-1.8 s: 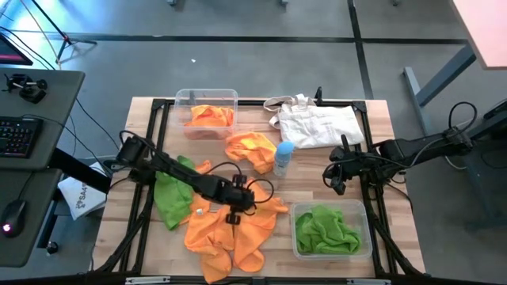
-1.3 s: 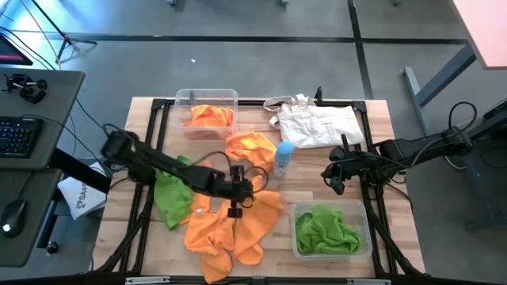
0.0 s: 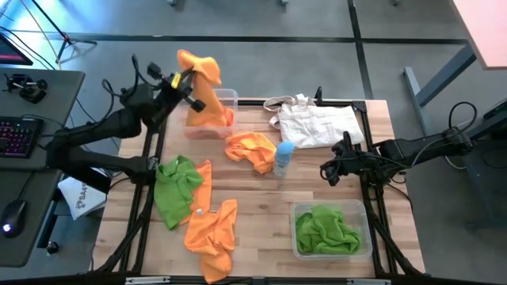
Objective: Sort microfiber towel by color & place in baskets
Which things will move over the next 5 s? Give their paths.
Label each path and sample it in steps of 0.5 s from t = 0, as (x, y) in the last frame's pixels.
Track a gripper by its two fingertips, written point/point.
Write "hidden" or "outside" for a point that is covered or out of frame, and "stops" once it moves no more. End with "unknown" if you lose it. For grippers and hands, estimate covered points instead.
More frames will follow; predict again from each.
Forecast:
orange microfiber towel: (205, 91) (209, 102) (214, 108) (214, 112) stops
robot's left gripper: (194, 67)/(194, 67) (196, 89)/(196, 89) (210, 99)/(210, 99) (214, 113)/(214, 113) (213, 122)/(216, 122) (211, 113)/(215, 113) (202, 107)/(206, 108) (212, 128)/(216, 130) (208, 152)/(213, 155) (204, 178)/(205, 184) (206, 208)/(206, 214)

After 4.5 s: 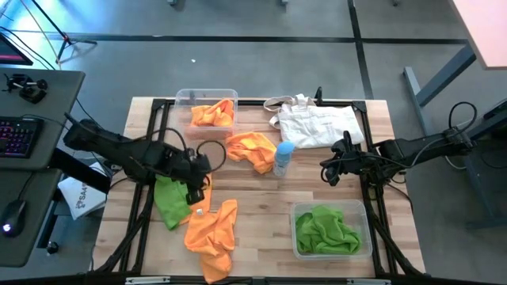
orange microfiber towel: (212, 239) (212, 239) (212, 238) (212, 237) (223, 195) (219, 139) (205, 93) (206, 88) (215, 103) (216, 107) (215, 109)
robot's left gripper: (204, 178)/(205, 184) (206, 208)/(206, 214) (216, 218)/(215, 224) (215, 218)/(215, 219) (222, 187)/(222, 187) (209, 127)/(209, 127) (187, 70)/(187, 70) (193, 74)/(193, 74) (206, 97)/(206, 97) (214, 109)/(214, 109) (216, 115)/(216, 115)
robot's right gripper: (321, 164)/(321, 164) (321, 164)/(321, 164) (321, 164)/(321, 164) (321, 166)/(321, 166) (321, 166)/(321, 166) (321, 166)/(321, 166) (321, 164)/(321, 164) (321, 159)/(321, 159) (321, 155)/(321, 155) stops

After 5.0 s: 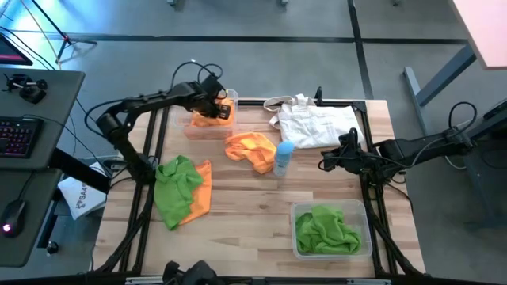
robot's left gripper: (216, 115)/(216, 115) (213, 113)/(217, 114) (209, 103)/(214, 104) (220, 130)/(224, 133) (226, 159)/(229, 164) (223, 169)/(224, 173) (191, 163)/(194, 166) (179, 173)/(182, 175) (181, 179)/(184, 180) (192, 176)/(192, 176) (181, 177)/(183, 178)
robot's right gripper: (322, 152)/(322, 152) (322, 153)/(322, 153) (322, 153)/(322, 153) (320, 156)/(320, 156) (312, 158)/(312, 158) (304, 164)/(304, 164) stops

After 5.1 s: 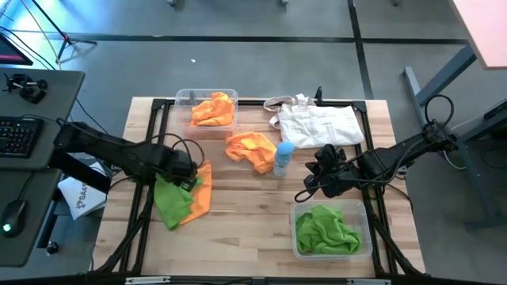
green microfiber towel: (175, 193) (181, 194) (190, 191) (210, 176) (219, 166) (219, 169) (220, 173) (231, 177) (247, 180) (281, 180) (299, 207)
orange microfiber towel: (196, 194) (200, 194) (206, 194) (214, 191) stops
robot's left gripper: (178, 179)/(181, 181) (182, 184)/(184, 185) (194, 179)/(194, 179) (206, 161)/(206, 161) (205, 147)/(205, 147) (214, 151)/(214, 151) (222, 158)/(222, 158) (223, 158)/(223, 158) (221, 158)/(221, 160) (207, 148)/(209, 151) (199, 152)/(201, 154)
robot's right gripper: (306, 165)/(306, 165) (306, 165)/(306, 165) (306, 165)/(306, 165) (304, 165)/(304, 165) (280, 166)/(281, 163) (247, 162)/(251, 150) (220, 168)/(224, 153) (221, 168)/(222, 161) (233, 166)/(233, 166) (270, 163)/(270, 162) (300, 185)/(300, 185)

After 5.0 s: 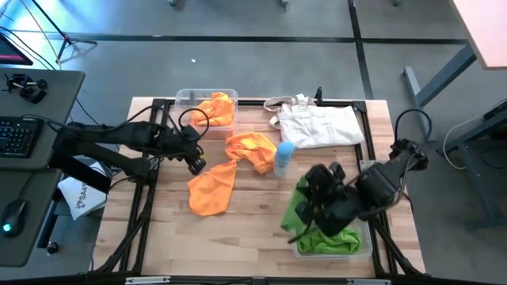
green microfiber towel: (299, 207) (316, 230) (319, 231) stops
robot's left gripper: (199, 152)/(201, 154) (202, 156)/(204, 158) (206, 156)/(208, 158) (207, 156)/(209, 159) (207, 157)/(209, 159) (207, 156)/(209, 159) (207, 156)/(209, 158) (207, 149)/(209, 151) (212, 157)/(215, 158) (214, 169)/(217, 170) (211, 178)/(214, 181)
robot's right gripper: (300, 185)/(300, 185) (320, 215)/(320, 215) (326, 228)/(326, 228) (319, 232)/(320, 232) (318, 229)/(324, 228) (326, 222)/(334, 219) (343, 204)/(350, 200) (342, 172)/(343, 171) (336, 161)/(336, 161) (333, 162)/(333, 162) (330, 164)/(330, 164)

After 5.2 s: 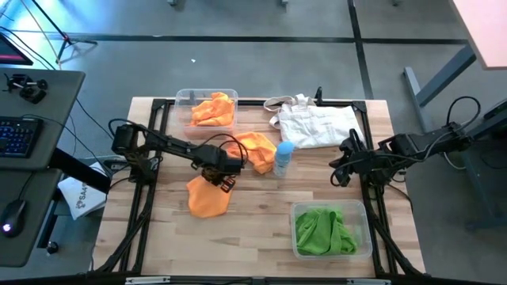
orange microfiber towel: (211, 192) (223, 165) (217, 132) (198, 97) (198, 97) (202, 106) (205, 113) stops
robot's left gripper: (213, 182)/(214, 182) (219, 163)/(219, 163) (215, 115)/(215, 115) (190, 84)/(190, 84) (204, 98)/(204, 98) (207, 110)/(207, 110) (207, 117)/(207, 118) (203, 111)/(207, 112) (197, 98)/(201, 99) (227, 108)/(230, 111) (246, 135)/(246, 140)
robot's right gripper: (330, 164)/(330, 164) (329, 160)/(329, 160) (334, 158)/(334, 158) (329, 143)/(329, 143) (323, 140)/(323, 140) (321, 142)/(321, 142) (321, 144)/(321, 144) stops

